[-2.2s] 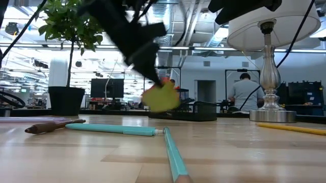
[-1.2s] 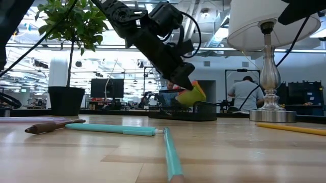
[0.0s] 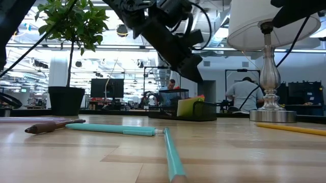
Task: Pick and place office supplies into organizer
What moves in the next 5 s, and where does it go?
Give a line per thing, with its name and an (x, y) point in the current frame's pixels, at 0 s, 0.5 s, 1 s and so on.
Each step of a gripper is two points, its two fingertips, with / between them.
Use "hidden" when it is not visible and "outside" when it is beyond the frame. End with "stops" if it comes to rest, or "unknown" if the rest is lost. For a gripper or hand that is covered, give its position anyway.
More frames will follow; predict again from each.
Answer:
yellow and orange sticky note pad: (191, 107) (191, 107) (191, 107) (193, 106) (193, 115) stops
robot's left gripper: (199, 81)/(203, 84) (188, 94)/(189, 96) (188, 101)/(188, 101) (193, 96)/(193, 96) (193, 96)/(193, 96) (186, 77)/(186, 77) (137, 12)/(137, 12) (105, 4)/(105, 4) outside stops
robot's right gripper: (275, 7)/(275, 25) outside/(289, 19) outside/(289, 19) (282, 3)/(280, 23) (281, 4)/(278, 23) (282, 20)/(282, 36) outside/(325, 64) outside outside outside outside

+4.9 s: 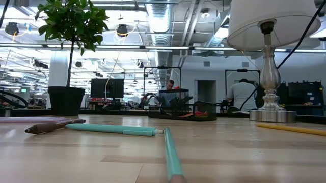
yellow pencil: (293, 129) (290, 129) (264, 128) (239, 128) (218, 128) (217, 128) (222, 128) stops
robot's left gripper: outside outside outside (111, 7)/(111, 7) (137, 26)/(137, 26) (212, 99)/(207, 101) (221, 92)/(218, 96) (174, 9)/(174, 8) outside outside outside
robot's right gripper: outside outside outside (259, 92)/(259, 92) (261, 47)/(261, 47) (318, 10)/(318, 10) (317, 28)/(317, 28) (248, 24)/(251, 27) (232, 45)/(240, 50) (200, 38)/(219, 49) (183, 68)/(202, 75)

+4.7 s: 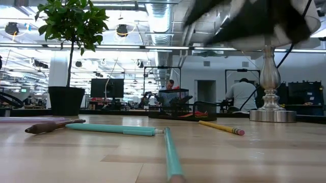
yellow pencil: (222, 128) (222, 128) (222, 128) (221, 128) (215, 128) (211, 128) (210, 128) (201, 127) (196, 120) (177, 87) (181, 35)
robot's right gripper: (183, 30)/(202, 45) (186, 66)/(204, 71) (198, 110)/(216, 110) (215, 133)/(233, 131) (207, 144)/(225, 142) (207, 150)/(226, 150) (222, 151)/(232, 150) (221, 142)/(223, 141) (215, 120)/(215, 120) (187, 85)/(188, 85) (185, 29)/(186, 29)

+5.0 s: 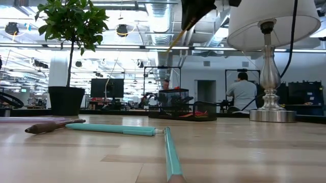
yellow pencil: (181, 35) (179, 52) (180, 63) (182, 72) (181, 80) (179, 87) (178, 90) stops
robot's left gripper: outside outside outside outside outside outside (65, 15)/(61, 12) (78, 38)/(75, 36) (74, 66)/(72, 63) (58, 98)/(56, 96) (58, 105)/(55, 103)
robot's right gripper: (185, 29)/(186, 29) (182, 43)/(183, 44) (182, 54)/(183, 54) (184, 62)/(185, 62) (184, 65)/(189, 66) (156, 49)/(161, 51) outside/(159, 1) outside outside outside outside

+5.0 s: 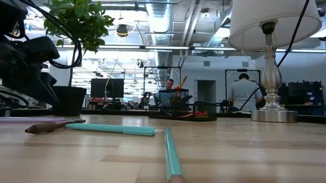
light pink pen: (33, 120) (33, 120) (32, 120) (30, 120) (31, 119) (45, 117) (97, 82) (156, 54) (178, 63) (184, 74) (186, 74)
robot's left gripper: (58, 105)/(55, 103) (60, 118)/(54, 119) (64, 129)/(62, 132) (60, 130)/(59, 132) (65, 128)/(66, 128) (89, 119)/(89, 119) (135, 64)/(136, 63) (179, 39)/(180, 39) (191, 47)/(192, 46) (199, 57)/(200, 57) (196, 62)/(197, 61)

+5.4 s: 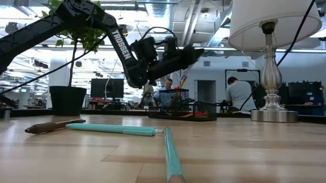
light pink pen: (187, 71) (183, 54) (176, 41) (172, 25) (171, 6) hidden hidden hidden hidden hidden hidden
robot's left gripper: (202, 50)/(203, 50) (197, 35)/(196, 34) (188, 20)/(187, 19) (185, 36)/(184, 36) outside outside outside outside outside outside outside
robot's right gripper: outside outside outside outside outside (220, 14)/(224, 16) (199, 26)/(204, 25) outside outside outside outside

